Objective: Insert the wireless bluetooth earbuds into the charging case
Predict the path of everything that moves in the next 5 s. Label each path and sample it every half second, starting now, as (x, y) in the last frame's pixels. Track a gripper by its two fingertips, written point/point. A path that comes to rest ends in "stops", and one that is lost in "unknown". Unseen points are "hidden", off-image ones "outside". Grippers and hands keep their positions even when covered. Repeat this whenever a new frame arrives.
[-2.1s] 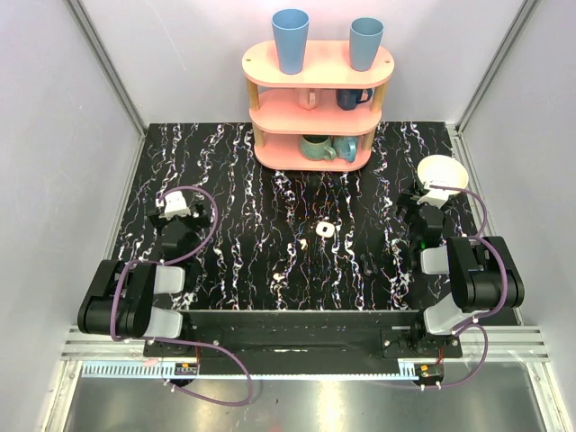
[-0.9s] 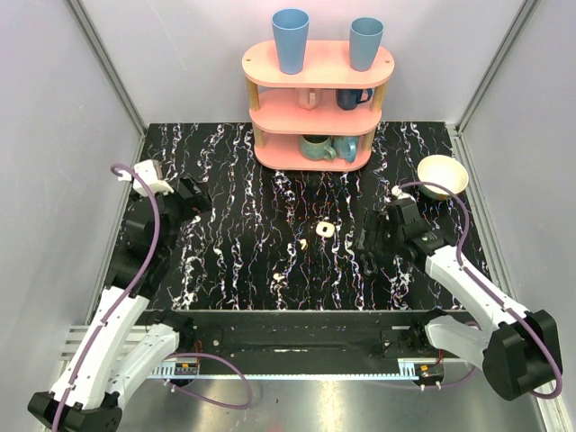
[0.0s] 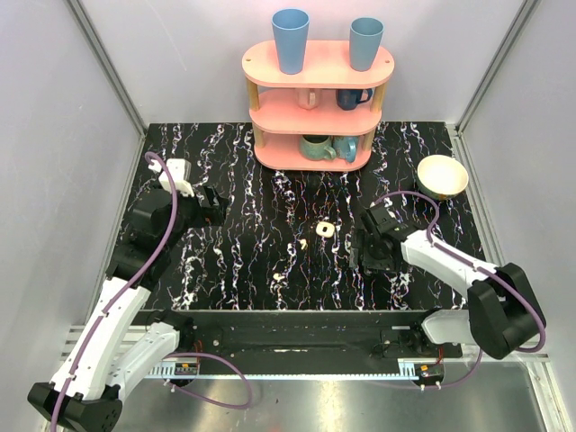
black charging case: (368, 264) (368, 264) (368, 264) (368, 264) (367, 262) hidden hidden hidden hidden hidden (295, 231)
left gripper: (212, 189)/(225, 217) (212, 189)/(225, 217) (212, 190)/(226, 218) (212, 190)/(226, 218) (213, 192)/(227, 219) (240, 206)/(249, 214) (270, 218)/(276, 224) (290, 225)/(293, 233) (297, 222)/(298, 231) (299, 223)/(299, 230) (298, 227)/(298, 235)
right gripper: (353, 266)/(380, 269) (354, 265)/(378, 268) (354, 265)/(377, 266) (352, 265)/(376, 266) (357, 264)/(374, 264) (316, 233)/(325, 242) (302, 233)/(309, 241) (299, 232)/(305, 239) (296, 229)/(302, 238) (295, 229)/(300, 238) (292, 229)/(299, 241)

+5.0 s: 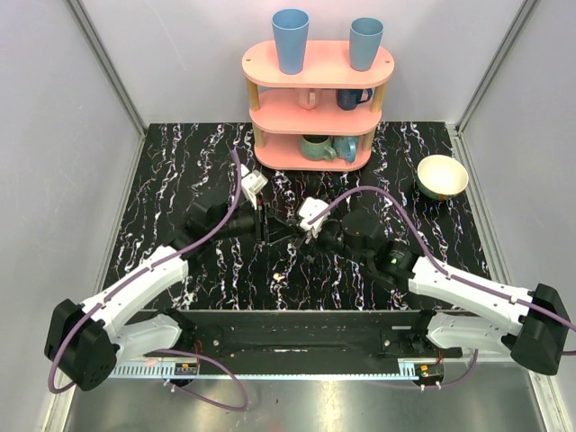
black charging case: (295, 231) (280, 214) (273, 213) (271, 214) (267, 214) stops
left gripper: (298, 228)/(298, 235) (281, 213)/(282, 220) (271, 213)/(273, 222) (268, 213)/(271, 222) (265, 213)/(269, 222) (265, 213)/(269, 222) (262, 214)/(272, 225) (258, 216)/(275, 229) (257, 215)/(275, 230) (259, 209)/(273, 224) (262, 208)/(275, 223)
right gripper: (292, 229)/(299, 241) (294, 219)/(310, 240) (285, 205)/(302, 219) (273, 200)/(282, 216) (269, 204)/(275, 216) stops

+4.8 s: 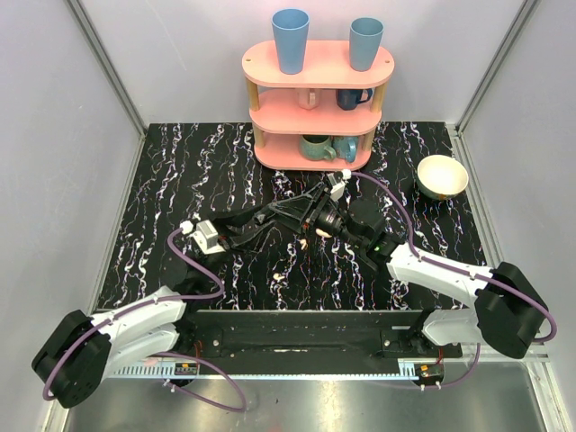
black charging case: (264, 216) (264, 216) (264, 216) (265, 215) (266, 214) (264, 223) (265, 226) (267, 228) stops
left gripper: (262, 207)/(275, 223) (263, 208)/(275, 223) (263, 209)/(274, 222) (265, 212)/(273, 221) (267, 214)/(272, 221) (266, 222)/(271, 230) (267, 225)/(272, 233) (268, 227)/(274, 236) stops
right gripper: (267, 206)/(271, 216) (268, 206)/(272, 216) (268, 206)/(272, 216) (269, 206)/(274, 216) (272, 210)/(275, 218) (277, 214)/(279, 218) (276, 221)/(278, 224) (276, 227)/(278, 231) (275, 230)/(276, 234) (273, 230)/(275, 234) (270, 229)/(272, 233)

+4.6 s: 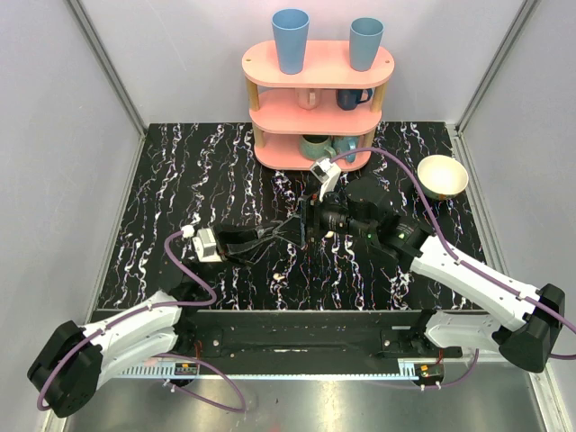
black charging case: (268, 230) (266, 233) (263, 235) (261, 238) (257, 239) (248, 241) (232, 246) (235, 245) stops
left gripper: (270, 229)/(275, 238) (269, 232)/(274, 240) (268, 234)/(274, 243) (266, 237)/(273, 246) (263, 237)/(269, 247) (254, 238)/(261, 248) (238, 242)/(245, 252) (240, 241)/(248, 251) stops
right gripper: (273, 230)/(275, 234) (269, 229)/(271, 233) (266, 227)/(267, 231) (262, 226)/(264, 230) (263, 218)/(264, 221) (280, 210)/(283, 217) (312, 225)/(317, 246) (317, 235)/(321, 253) (315, 239)/(318, 256) (314, 242)/(315, 258) (313, 244)/(312, 259)

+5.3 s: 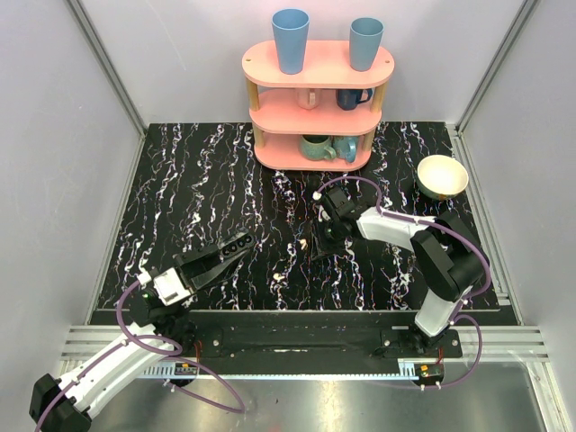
black charging case: (237, 244) (239, 244) (239, 244) (239, 243) (239, 243) (244, 240) (252, 236) (256, 237) (258, 241) stops
black earbud: (315, 268) (315, 268) (315, 268) (315, 268) (311, 266) (305, 229) (279, 225) (270, 233) (269, 234) (266, 239) (264, 241)
left gripper: (242, 240)/(249, 250) (244, 240)/(251, 249) (244, 240)/(251, 249) (245, 240)/(252, 249) (245, 239)/(253, 248) (249, 238)/(255, 247) (256, 235)/(262, 244) (260, 236)/(267, 245) (263, 239)/(269, 250) stops
right gripper: (313, 245)/(312, 260) (313, 247)/(311, 261) (315, 253)/(313, 267) (316, 260)/(314, 272) (313, 263)/(310, 270) (305, 227)/(306, 231) (279, 223)/(279, 227) (270, 231)/(271, 234) (268, 232)/(269, 236) (265, 237)/(266, 241) (263, 239)/(264, 242)

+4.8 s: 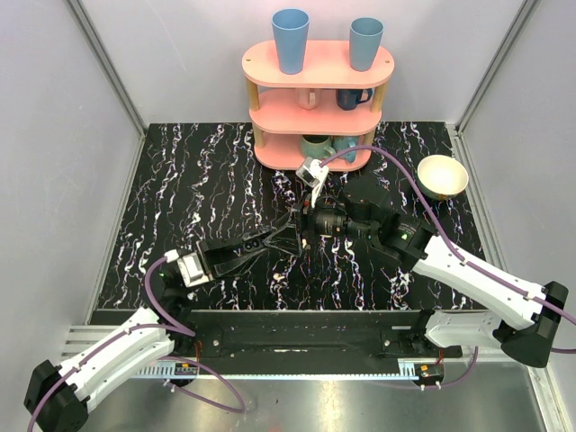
left gripper: (261, 240)/(267, 250) (263, 243)/(271, 255) (265, 246)/(274, 258) (266, 246)/(276, 258) (266, 246)/(276, 258) (265, 244)/(274, 257) (264, 243)/(273, 257) (264, 243)/(272, 256) (264, 243)/(271, 256) (262, 240)/(269, 252) (255, 233)/(261, 244)
right gripper: (263, 239)/(264, 242) (263, 239)/(264, 243) (264, 244)/(265, 247) (265, 243)/(265, 247) (264, 242)/(265, 246) (263, 241)/(264, 245) (263, 240)/(264, 244) (263, 239)/(264, 243) (264, 236)/(264, 242) (269, 227)/(266, 242) (294, 212)/(283, 233)

